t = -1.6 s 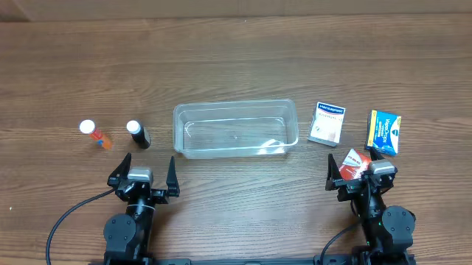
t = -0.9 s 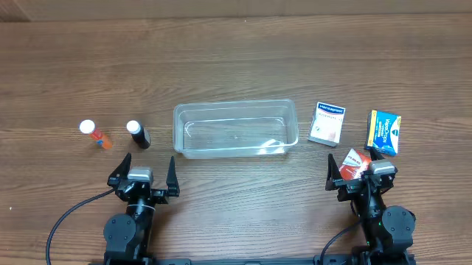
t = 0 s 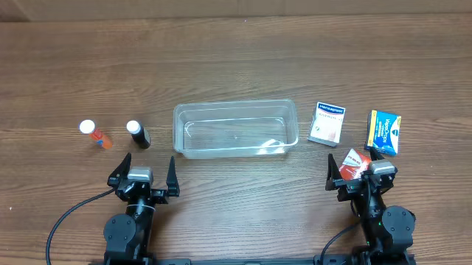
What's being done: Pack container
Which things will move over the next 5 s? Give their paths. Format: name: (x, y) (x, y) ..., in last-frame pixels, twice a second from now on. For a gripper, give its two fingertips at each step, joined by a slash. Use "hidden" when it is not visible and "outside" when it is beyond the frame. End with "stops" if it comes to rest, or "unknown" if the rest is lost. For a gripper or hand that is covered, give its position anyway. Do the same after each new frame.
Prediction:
dark bottle with white cap: (139, 135) (139, 135) (139, 135) (139, 135) (139, 135) (139, 135) (139, 135) (150, 105) hidden (191, 126) (190, 125)
robot's left gripper: (131, 155)/(171, 159) (131, 155)/(171, 159) (131, 156)/(171, 159) (120, 156)/(164, 158) (131, 148)/(173, 143) (123, 136)/(156, 123) (130, 137)/(141, 133) (130, 125)/(140, 122) (181, 119)/(191, 118) (181, 129)/(200, 128) (99, 109)/(140, 93)
robot's right gripper: (331, 156)/(370, 149) (331, 156)/(370, 149) (330, 156)/(366, 151) (336, 140)/(373, 139) (330, 154)/(368, 160) stops

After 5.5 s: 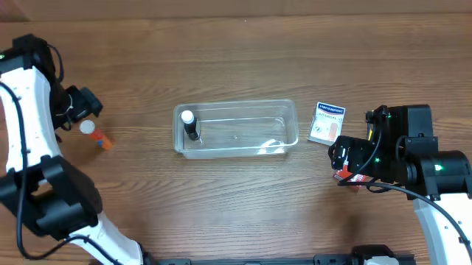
orange tube with white cap: (96, 135) (96, 135) (98, 136) (128, 138) (176, 140) (186, 141) stops
white Hansaplast box: (327, 124) (327, 124) (327, 124) (327, 124) (327, 124) (327, 124) (327, 124) (327, 124) (326, 124) (327, 119) (330, 107)
robot's left gripper: (62, 140)/(96, 116) (77, 139)/(102, 123) (91, 135)/(101, 128) (103, 123)/(113, 118) (176, 137)/(186, 136) (176, 146)/(195, 142) (140, 114)/(176, 106) (110, 124)/(150, 110) stops
robot's right gripper: (331, 153)/(369, 159) (331, 153)/(369, 159) (331, 153)/(369, 159) (331, 153)/(369, 159) (331, 153)/(369, 159) (331, 153)/(369, 160) (340, 119)/(379, 127) (318, 118)/(352, 125) (308, 119)/(341, 125) (312, 126)/(339, 131) (316, 106)/(344, 111)

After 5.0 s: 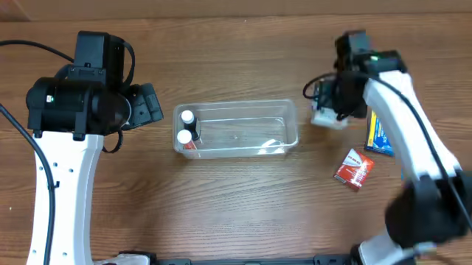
white Hansaplast box: (330, 107) (290, 123) (274, 130) stops
blue and yellow VapoDrops box: (383, 132) (383, 132) (383, 132) (383, 132) (383, 132) (383, 132) (382, 127) (377, 107) (352, 98) (247, 130) (244, 131)
robot's right gripper: (316, 106)/(344, 111) (263, 129)/(291, 127) (263, 128)/(300, 125) (379, 87)/(419, 101) (369, 117)/(402, 129) (364, 124)/(395, 135) (368, 118)/(401, 128) (366, 132)/(390, 139) (317, 86)/(345, 86) (233, 131)/(258, 127) (244, 124)/(281, 119)

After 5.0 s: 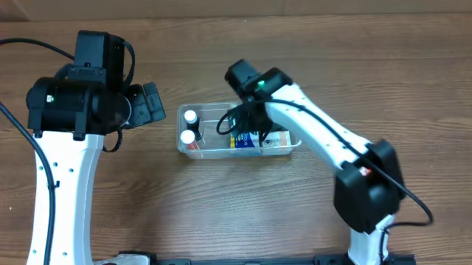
small red and white box: (355, 169) (355, 169) (355, 169) (337, 130) (309, 106) (284, 125) (278, 130) stops
robot's left gripper: (109, 122)/(154, 108) (109, 123)/(154, 109) (109, 123)/(154, 109) (109, 123)/(154, 109) (109, 124)/(154, 110) (109, 124)/(154, 110) (122, 102)/(167, 94) (121, 157)/(168, 156) (120, 196)/(163, 194) stops
robot's right gripper: (241, 130)/(277, 125) (360, 124)/(396, 145) (339, 161)/(370, 178) (342, 159)/(364, 170) (266, 112)/(291, 108) (260, 130)/(292, 125) (323, 79)/(362, 90) (344, 144)/(385, 148) (343, 173)/(383, 177) (331, 160)/(371, 151) (326, 154)/(365, 146)

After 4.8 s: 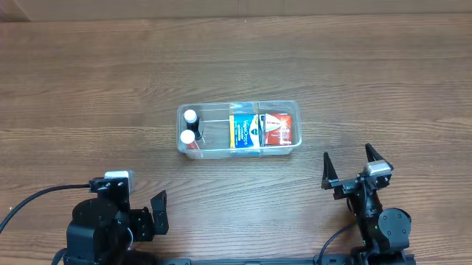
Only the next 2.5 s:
robot's left gripper: (120, 196)/(164, 194) (120, 196)/(164, 194) (126, 166)/(166, 165) (135, 155)/(175, 160) stops

